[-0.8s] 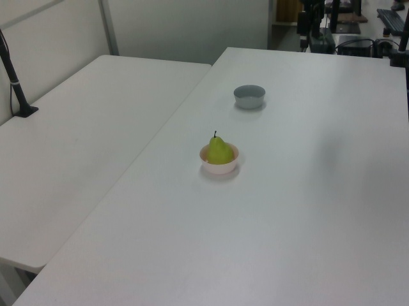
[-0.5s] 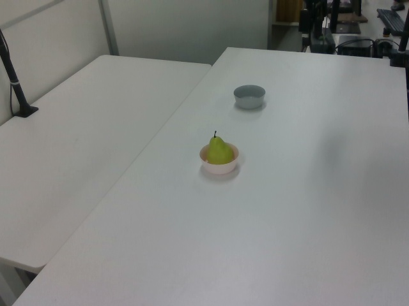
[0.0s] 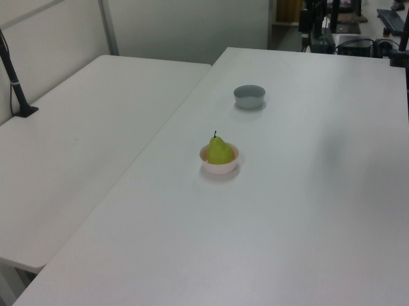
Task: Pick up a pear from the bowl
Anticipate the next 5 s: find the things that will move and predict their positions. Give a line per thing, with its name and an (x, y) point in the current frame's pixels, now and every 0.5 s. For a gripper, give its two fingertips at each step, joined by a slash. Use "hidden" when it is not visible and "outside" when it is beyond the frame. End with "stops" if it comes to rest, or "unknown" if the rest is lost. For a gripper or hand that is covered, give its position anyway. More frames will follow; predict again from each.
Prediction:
green pear: (219, 152) (219, 152) (219, 152) (219, 152) (219, 152) (219, 152) (219, 152) (219, 152) (219, 152) (218, 152) (214, 128)
gripper: (317, 35)/(306, 46) (305, 44)/(296, 56) (277, 57)/(271, 68) (248, 75)/(241, 87) (232, 97)/(224, 111) (234, 125)/(226, 140) (225, 138)/(218, 154) (225, 146)/(218, 164) (224, 147)/(218, 164) (221, 149)/(216, 162) (214, 135)/(209, 148)

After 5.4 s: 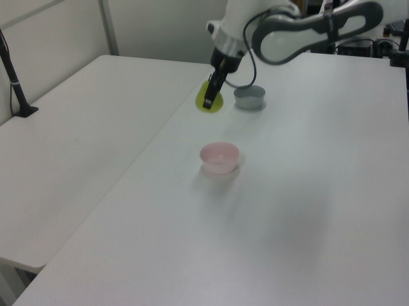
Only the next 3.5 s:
green pear: (209, 98) (232, 75) (274, 61) (281, 81) (279, 105) (277, 119) (279, 124) (279, 124)
gripper: (213, 95)/(207, 106) (236, 74)/(230, 85) (276, 58)/(272, 67) (287, 79)/(284, 88) (280, 105)/(278, 116) (277, 119)/(276, 131) (277, 118)/(276, 133) (279, 84)/(274, 99)

